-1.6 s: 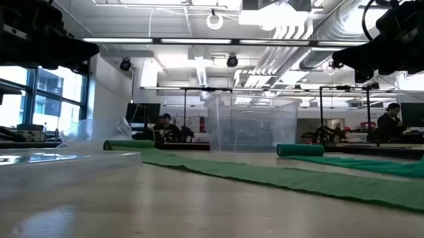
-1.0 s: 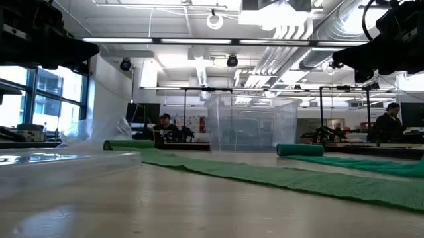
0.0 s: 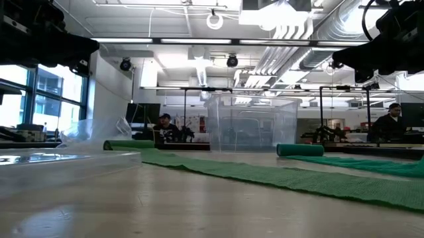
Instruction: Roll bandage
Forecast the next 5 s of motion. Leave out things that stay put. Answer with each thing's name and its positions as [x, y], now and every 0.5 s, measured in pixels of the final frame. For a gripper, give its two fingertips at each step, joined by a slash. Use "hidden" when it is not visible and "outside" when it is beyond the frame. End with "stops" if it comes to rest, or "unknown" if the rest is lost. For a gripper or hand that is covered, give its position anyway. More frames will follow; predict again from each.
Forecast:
clear plastic bag: [97, 135] [97, 135] [97, 135] [97, 135] [96, 135] [91, 135] [89, 134] [88, 135] [90, 135] [98, 133] [98, 136]
robot's left gripper: [99, 45]/[99, 45] [109, 22]/[109, 22] [111, 33]/[111, 32] [138, 44]/[138, 44] [162, 107]/[165, 104] [141, 114]/[143, 113] [153, 100]/[155, 97] [112, 149]/[125, 144] [110, 153]/[125, 150] [105, 134]/[117, 131] [121, 145]/[133, 139]

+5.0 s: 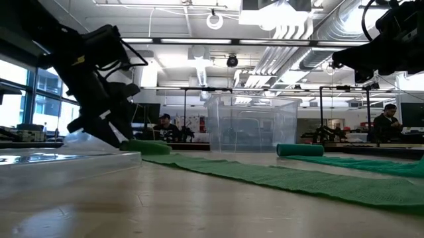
light green bandage: [262, 175] [259, 174] [256, 173] [242, 167] [222, 145] [221, 130] [224, 124] [225, 123] [225, 123] [225, 122] [228, 123]
robot's left gripper: [121, 145]/[133, 139] [120, 150]/[131, 144] [138, 137]/[142, 135] [169, 92]/[170, 90] [182, 42]/[182, 41] [184, 21]/[184, 18] [184, 13]/[184, 10] [183, 8]/[182, 5] [182, 11]/[182, 8] [180, 10]/[180, 7] [187, 21]/[188, 19]
robot's right gripper: [332, 57]/[332, 57] [332, 57]/[332, 57] [332, 57]/[332, 57] [332, 57]/[332, 57] [332, 50]/[332, 50] outside outside outside outside outside outside

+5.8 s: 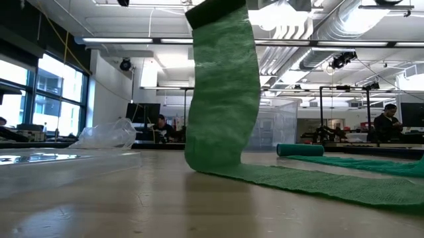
light green bandage: [235, 124] [238, 123] [242, 122] [246, 120] [261, 127] [253, 123] [246, 123] [236, 124] [256, 116] [296, 112] [336, 108]

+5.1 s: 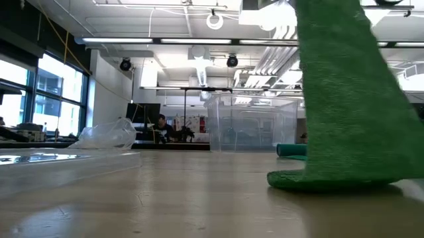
light green bandage: [344, 107] [312, 106] [280, 105] [255, 103] [257, 101] [244, 113] [227, 128] [215, 143] [209, 150] [205, 147] [209, 127]
robot's left gripper: outside outside outside outside outside outside [216, 9]/[216, 8] [184, 66]/[184, 66] [175, 82]/[176, 83] [181, 82]/[181, 82] [177, 100]/[177, 100]
robot's right gripper: outside outside outside outside outside outside [286, 24]/[279, 32] [354, 117]/[316, 123] [362, 137]/[313, 138] [337, 199]/[308, 188] [260, 54]/[260, 54]

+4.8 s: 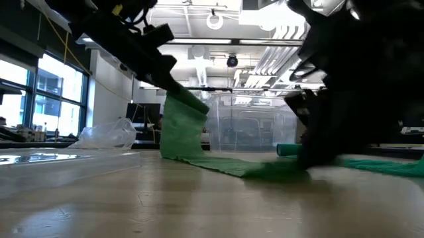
light green bandage: [203, 145] [217, 100] [228, 70] [222, 104] [195, 107] [198, 102] [209, 98] [218, 92] [220, 80] [222, 68] [238, 68]
robot's left gripper: [179, 91]/[179, 91] [182, 104]/[183, 105] [190, 106]/[190, 106] [168, 126]/[168, 125] [113, 100]/[111, 99] [154, 72]/[154, 70] [172, 75]/[172, 73] [189, 42]/[189, 39] [187, 16]/[187, 14] [186, 12]/[186, 10] [184, 9]/[184, 6]
robot's right gripper: [294, 159]/[293, 159] outside outside [270, 12]/[270, 12] [260, 90]/[260, 90] [297, 108]/[299, 104] [296, 87]/[288, 92] [262, 64]/[258, 71] [252, 57]/[250, 61] [246, 53]/[246, 53] [266, 23]/[266, 23]

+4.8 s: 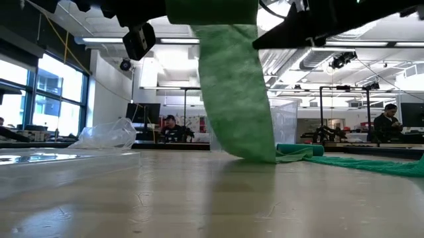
light green bandage: [231, 69] [244, 68] [243, 65] [232, 56] [220, 47] [213, 43] [212, 49] [213, 53] [215, 53] [210, 53] [197, 56]
robot's left gripper: [185, 6]/[185, 3] [185, 10]/[185, 7] outside outside outside outside outside outside outside outside outside
robot's right gripper: [254, 42]/[254, 43] outside [265, 67]/[265, 67] [263, 37]/[263, 37] outside [262, 56]/[260, 60] [233, 110]/[235, 111] [240, 94]/[238, 98] [260, 97]/[257, 104] [243, 98]/[234, 109] [218, 94]/[220, 99]

